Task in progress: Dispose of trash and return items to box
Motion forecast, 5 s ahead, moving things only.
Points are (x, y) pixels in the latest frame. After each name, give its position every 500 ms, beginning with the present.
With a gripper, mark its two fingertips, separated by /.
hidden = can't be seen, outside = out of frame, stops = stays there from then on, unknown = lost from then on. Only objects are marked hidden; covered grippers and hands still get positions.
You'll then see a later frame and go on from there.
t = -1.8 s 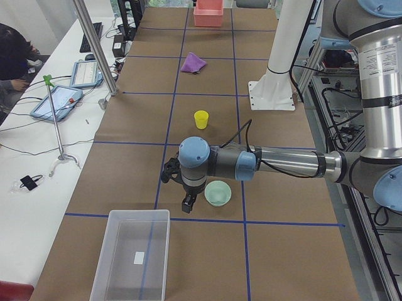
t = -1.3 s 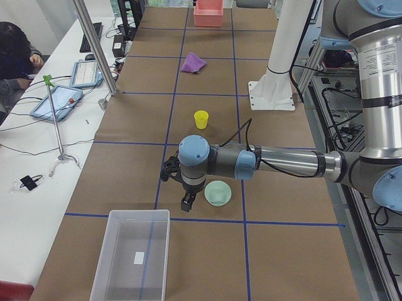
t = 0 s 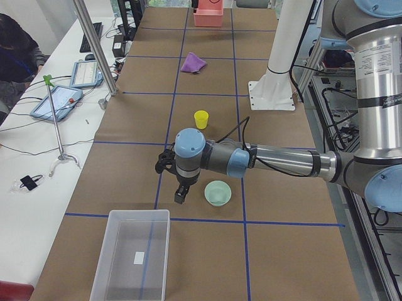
pale green bowl: (218, 193) (218, 193) (218, 193) (218, 193) (218, 193) (208, 188) (187, 178) (168, 178) (154, 204) (139, 230) (136, 239)
robot's left gripper: (181, 200)/(191, 180) (192, 206)/(199, 187) (201, 215)/(207, 196) (206, 217)/(212, 200) (209, 208)/(210, 206) (209, 195)/(209, 195) (185, 182)/(185, 182) (160, 184)/(161, 183) (129, 220)/(130, 220) (126, 248)/(126, 247) (131, 248)/(132, 247)

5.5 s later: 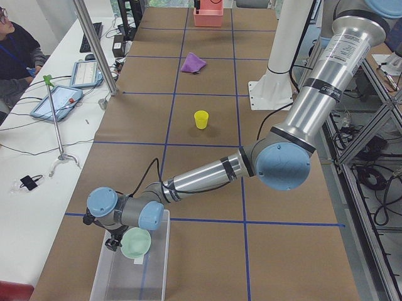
yellow cup: (201, 119) (201, 119) (201, 119) (201, 119) (201, 119) (201, 119) (201, 119) (198, 119) (185, 119) (171, 129) (159, 181)
robot's left gripper: (120, 244)/(131, 226) (126, 190)/(134, 169) (169, 140)/(175, 123) (187, 127)/(194, 113) (191, 125)/(197, 113) (192, 128)/(197, 118) (198, 128)/(203, 118) (200, 123)/(200, 122) (181, 125)/(181, 125) (151, 158)/(151, 157) (130, 221)/(130, 220)

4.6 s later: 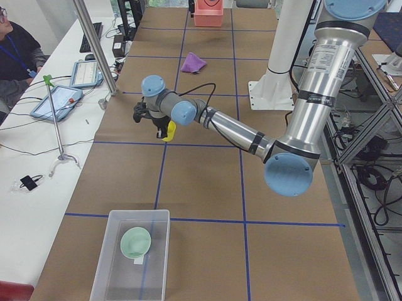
yellow cup: (168, 131) (156, 199) (145, 265) (146, 269) (146, 274) (146, 277) stops
purple cloth: (193, 63) (193, 63) (193, 63) (193, 63) (193, 63) (193, 63) (193, 63) (193, 63) (193, 63) (193, 63) (191, 55)
robot's left gripper: (143, 173)/(143, 172) (131, 237)/(131, 237) (141, 275)/(141, 274) (146, 283)/(147, 283) (140, 286)/(144, 276) (119, 271)/(129, 244) (145, 229)/(151, 203) (168, 217)/(172, 193) stops
robot's right gripper: (192, 17)/(190, 11) (192, 17)/(190, 11) (192, 18)/(190, 11) (192, 18)/(189, 12) (192, 18)/(189, 12) (192, 18)/(190, 12) (191, 19)/(189, 12) (189, 32)/(189, 25) (191, 52)/(192, 45) (192, 57)/(193, 51) (190, 57)/(190, 56)

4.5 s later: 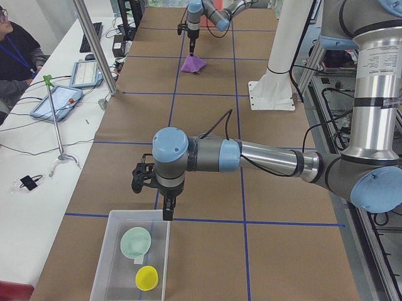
purple cloth: (193, 63) (191, 55) (188, 47) (187, 31) (189, 13) (198, 10) (207, 8) (208, 9) stops
robot's left gripper: (169, 217)/(173, 193) (169, 217)/(173, 193) (171, 220)/(174, 196) (184, 232)/(185, 207) stops
robot's right gripper: (192, 57)/(193, 51) (190, 57)/(190, 56) (186, 45)/(187, 44) (183, 19)/(183, 19) outside outside outside (204, 0)/outside outside outside outside

